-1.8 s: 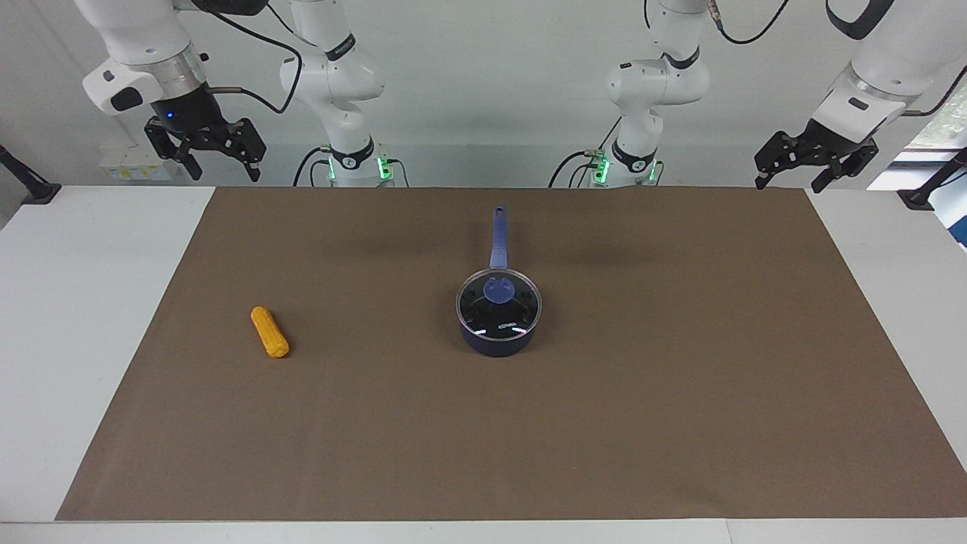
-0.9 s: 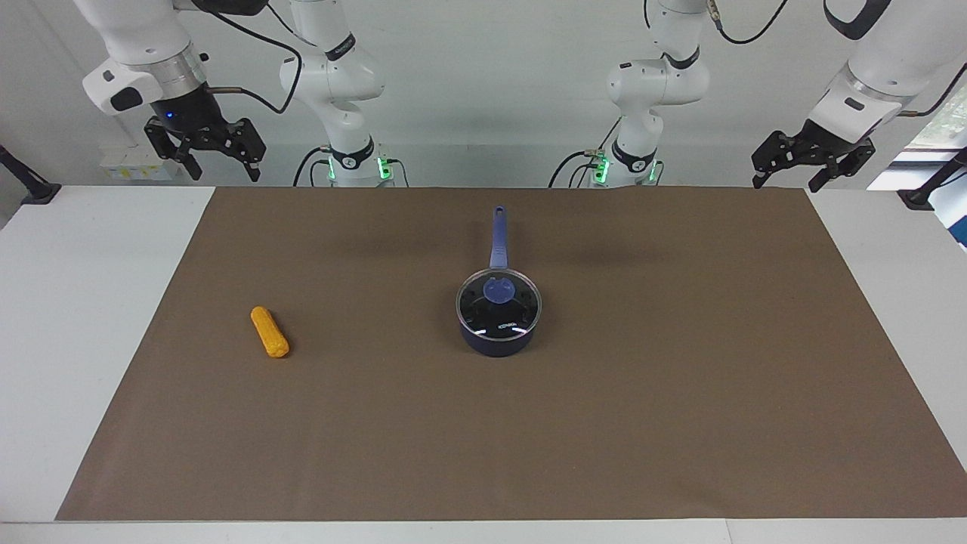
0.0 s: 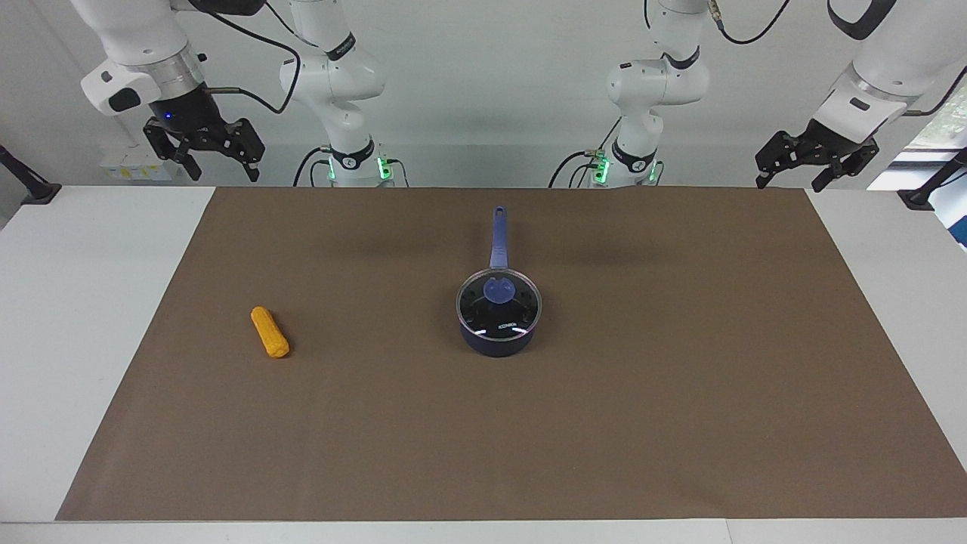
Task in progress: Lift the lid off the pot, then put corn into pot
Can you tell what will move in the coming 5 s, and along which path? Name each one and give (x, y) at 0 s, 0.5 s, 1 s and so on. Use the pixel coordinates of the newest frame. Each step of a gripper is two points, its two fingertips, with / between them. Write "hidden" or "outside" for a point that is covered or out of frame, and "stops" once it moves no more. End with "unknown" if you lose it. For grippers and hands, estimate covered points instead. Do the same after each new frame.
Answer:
robot's left gripper: (763, 184)/(816, 187) (763, 184)/(816, 187) (763, 184)/(816, 187) (762, 184)/(815, 187) (714, 183)/(768, 190) (617, 199)/(668, 207) (541, 244)/(588, 249) (484, 260)/(529, 264) (482, 276)/(527, 280) (480, 285)/(523, 289) (480, 294)/(519, 297)
robot's right gripper: (199, 176)/(253, 178) (200, 176)/(254, 177) (199, 176)/(253, 177) (199, 176)/(253, 177) (200, 177)/(254, 177) (206, 219)/(261, 208) (224, 294)/(272, 274) (226, 336)/(269, 310) (243, 350)/(282, 325) (254, 347)/(282, 329) (261, 342)/(277, 334)

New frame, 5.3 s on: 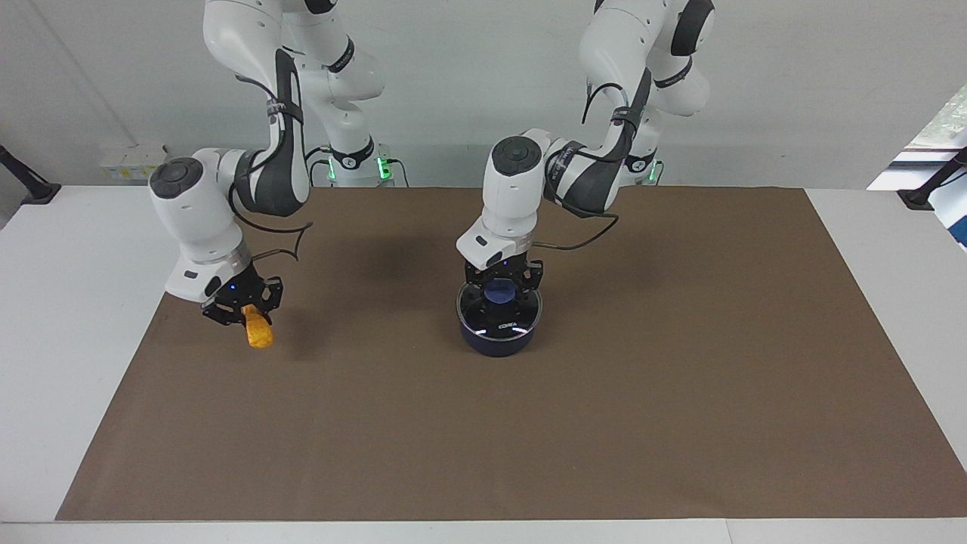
yellow corn cob: (257, 325) (249, 309) (257, 284) (345, 282) (442, 289) (488, 299) (501, 313) stops
glass lid with blue knob: (499, 302) (505, 301) (530, 296) (629, 321) (693, 321) (725, 305) (721, 294) stops
robot's left gripper: (483, 295)/(517, 298) (491, 295)/(516, 297) (520, 291)/(541, 291) (620, 319)/(642, 318) (691, 322)/(712, 323) (723, 297)/(743, 299) (717, 289)/(736, 292) (711, 287)/(751, 292) (708, 289)/(750, 292) (719, 267)/(764, 269) (738, 227)/(787, 229)
robot's right gripper: (250, 329)/(267, 323) (243, 312)/(261, 307) (253, 281)/(273, 278) (342, 276)/(361, 276) (435, 290)/(453, 290) (486, 292)/(503, 291) (495, 313)/(511, 312) (496, 315)/(512, 314) (478, 314)/(520, 313) (419, 321)/(467, 323) (322, 281)/(373, 287)

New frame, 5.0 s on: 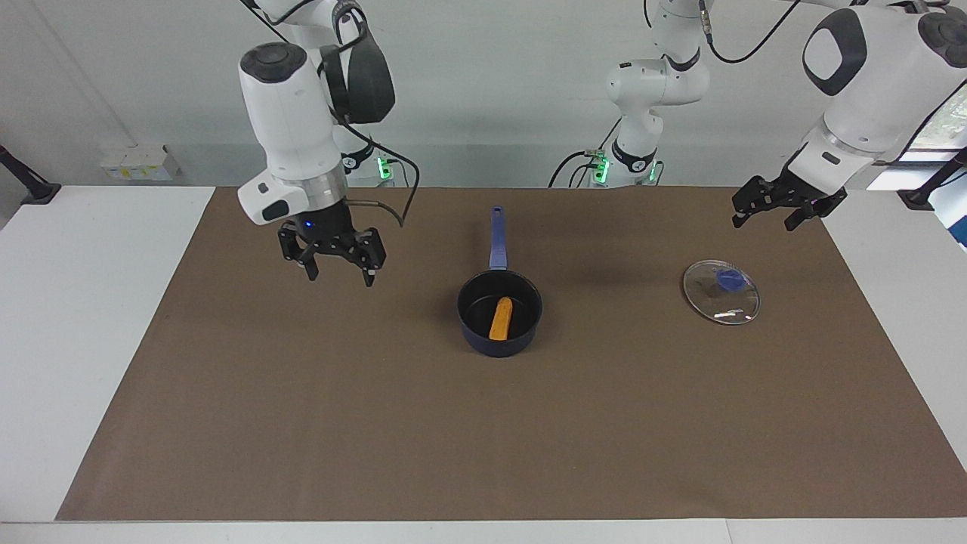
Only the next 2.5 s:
robot's left gripper: (740, 223)/(788, 225) (748, 195)/(798, 198) (748, 185)/(799, 189) stops
robot's right gripper: (315, 276)/(367, 282) (278, 214)/(330, 223) (214, 181)/(266, 187) (203, 181)/(256, 183) (204, 180)/(257, 182) (196, 180)/(251, 181)

